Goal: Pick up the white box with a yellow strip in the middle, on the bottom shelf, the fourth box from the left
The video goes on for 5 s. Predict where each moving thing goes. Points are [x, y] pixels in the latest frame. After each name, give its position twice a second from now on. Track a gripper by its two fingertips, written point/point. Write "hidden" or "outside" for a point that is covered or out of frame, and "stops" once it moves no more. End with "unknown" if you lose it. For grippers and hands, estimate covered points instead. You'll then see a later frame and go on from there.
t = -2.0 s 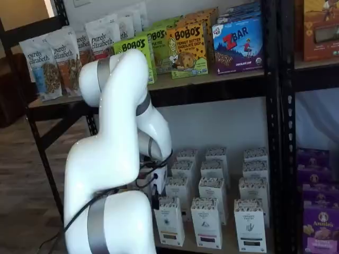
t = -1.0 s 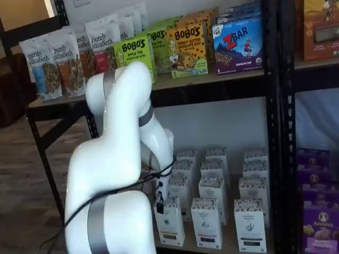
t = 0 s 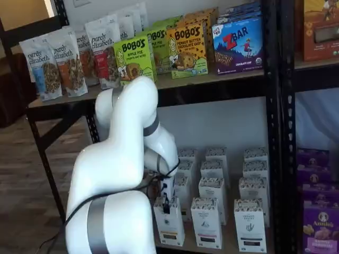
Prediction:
gripper: [166, 207]/[171, 191] [166, 210]/[171, 195] [167, 211]/[171, 196] [166, 213]/[171, 197] [167, 213]/[171, 199] [167, 212]/[170, 200] [167, 212]/[170, 200] [166, 212]/[170, 200] [167, 212]/[170, 202] stops

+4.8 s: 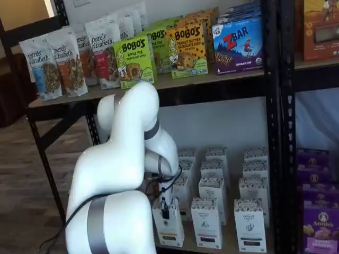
white box with yellow strip: [168, 223] [167, 224] [166, 226] [165, 228] [163, 229] [162, 231] [161, 232] [160, 231] [159, 229] [157, 225] [156, 219]
gripper: [166, 212]/[169, 203] [165, 213]/[167, 204] [163, 214]/[166, 205] [162, 217]/[165, 207] [160, 219]/[163, 209] [159, 220]/[162, 210] [158, 220]/[161, 210] [156, 219]/[159, 209] [154, 216]/[158, 206] [152, 213]/[155, 202] [150, 206]/[154, 195]

